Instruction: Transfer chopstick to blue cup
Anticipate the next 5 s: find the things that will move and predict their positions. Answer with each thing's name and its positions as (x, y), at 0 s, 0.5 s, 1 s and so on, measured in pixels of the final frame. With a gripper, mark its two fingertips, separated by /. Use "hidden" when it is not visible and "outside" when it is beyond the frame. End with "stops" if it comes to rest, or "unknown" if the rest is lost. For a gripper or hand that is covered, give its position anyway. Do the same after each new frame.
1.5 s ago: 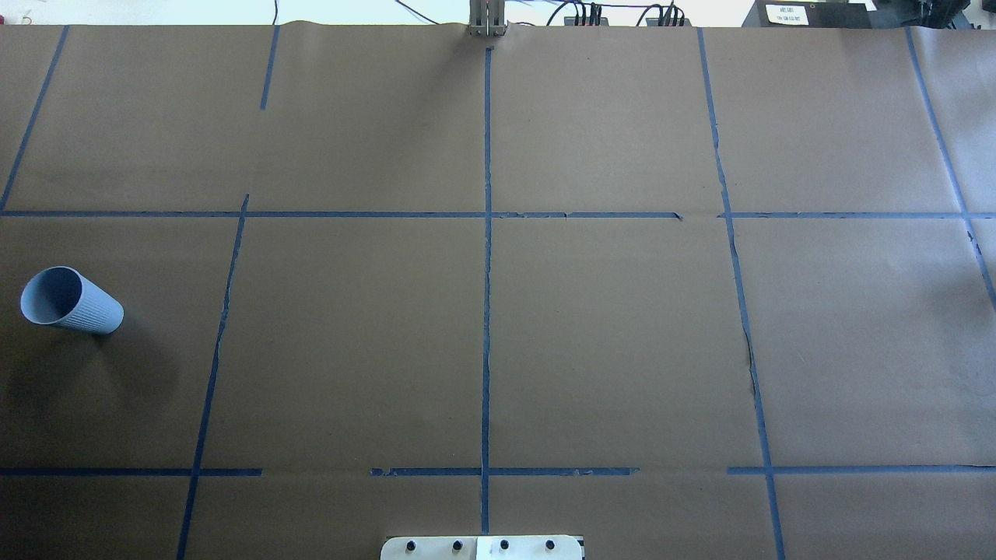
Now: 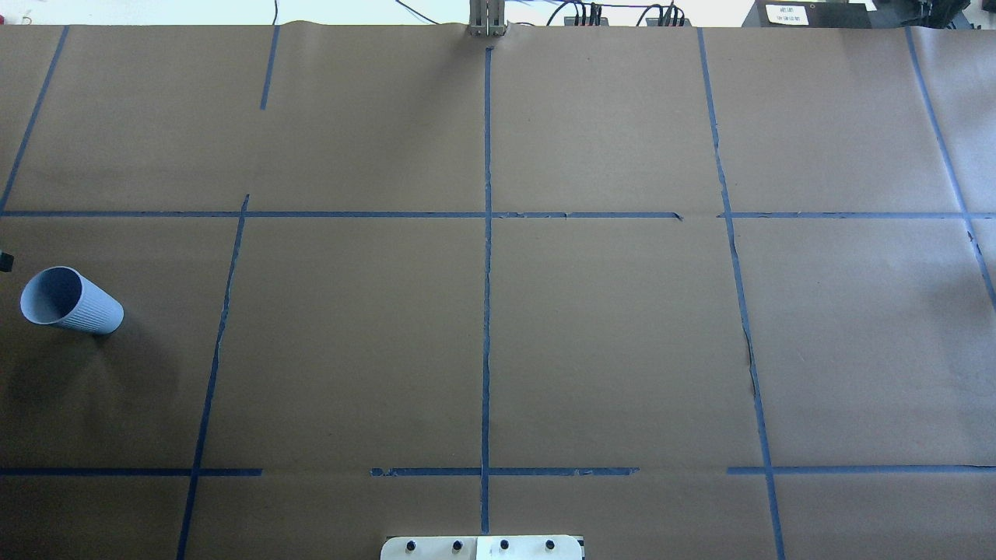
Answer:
blue cup: (72, 300) (72, 300) (72, 300) (72, 300) (72, 300) (77, 304) (84, 283) (303, 269) (411, 280) (480, 294) (484, 303)
robot's left gripper: outside/(17, 268) outside/(39, 281) outside/(56, 290) (11, 291)/(71, 293) (28, 294)/(72, 295) (51, 306)/(53, 306) (59, 283)/(62, 283) (262, 271)/(265, 270) (419, 285)/(422, 284) (457, 303)/(460, 302) (455, 310)/(464, 307)

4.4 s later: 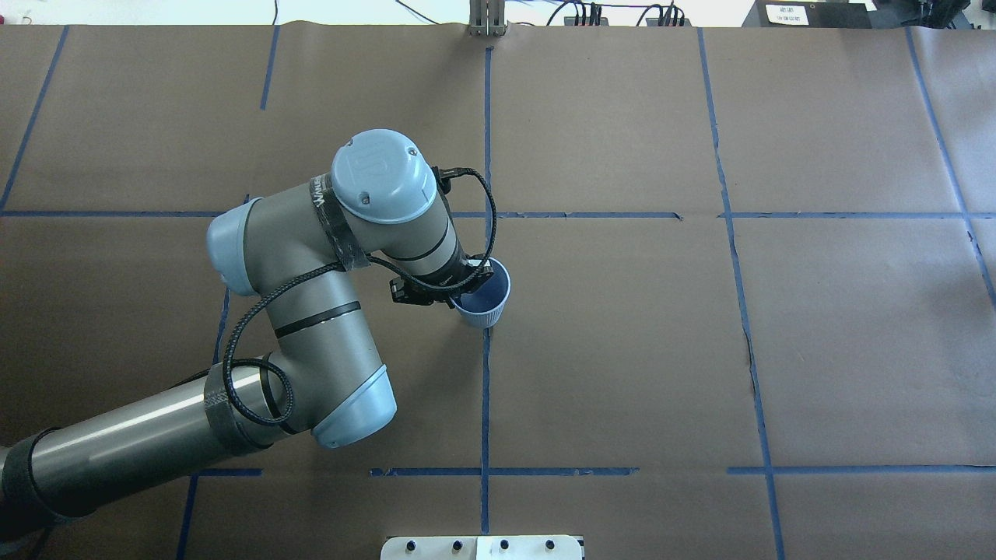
robot's left gripper: (453, 301)/(456, 301) (458, 308)/(462, 307) (437, 311)/(473, 301) (420, 307)/(480, 289) (350, 309)/(418, 291) (246, 239)/(320, 224) (76, 178)/(154, 177) outside/(66, 173) outside/(60, 172) stops

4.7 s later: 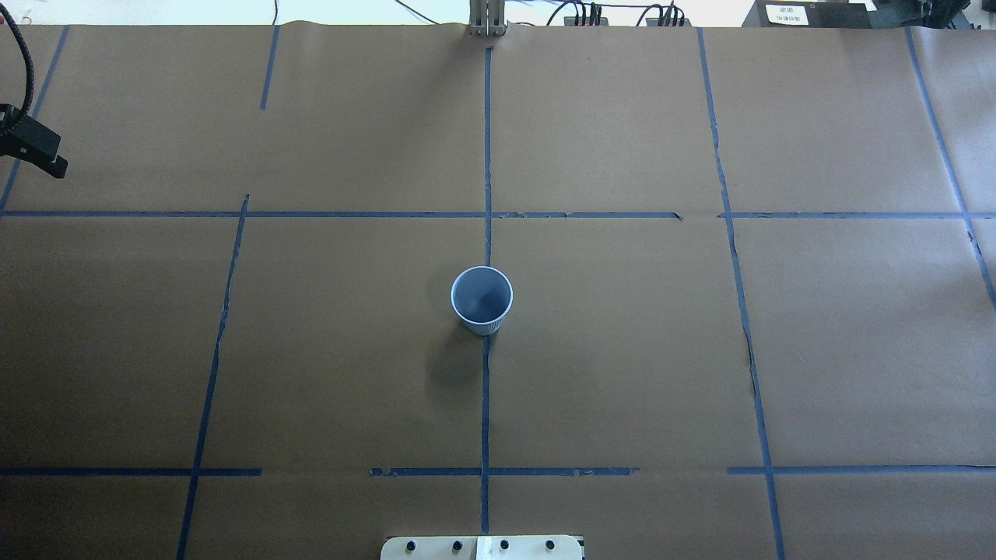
pink chopstick: hidden hidden hidden hidden hidden hidden hidden hidden (741, 109) (565, 173) (493, 209)
robot's left gripper: outside/(60, 170) outside/(59, 171) outside/(59, 170) outside/(55, 172) outside/(51, 175) outside/(53, 175) outside/(53, 177) outside/(49, 180) outside/(22, 184) outside outside
robot's right gripper: outside outside outside outside outside outside outside outside (727, 28)/(734, 29) (549, 124)/(556, 124) (483, 163)/(489, 163)

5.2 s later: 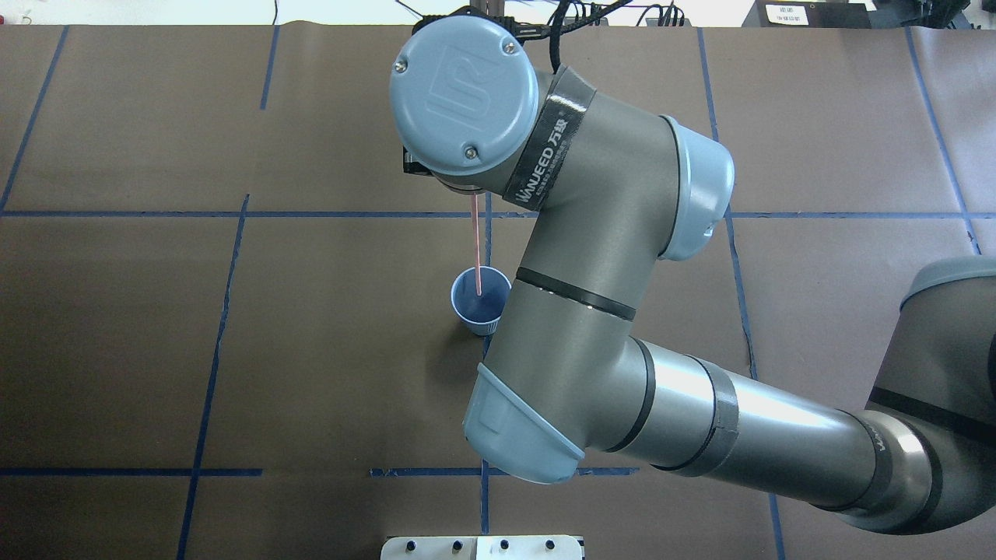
pink chopstick: (476, 221) (473, 244) (479, 258) stops
robot's right gripper: (471, 174)/(478, 174) (462, 195)/(471, 195) (439, 197)/(500, 195) (542, 172)/(620, 167) (760, 128)/(837, 107) (972, 116)/outside outside outside outside outside outside

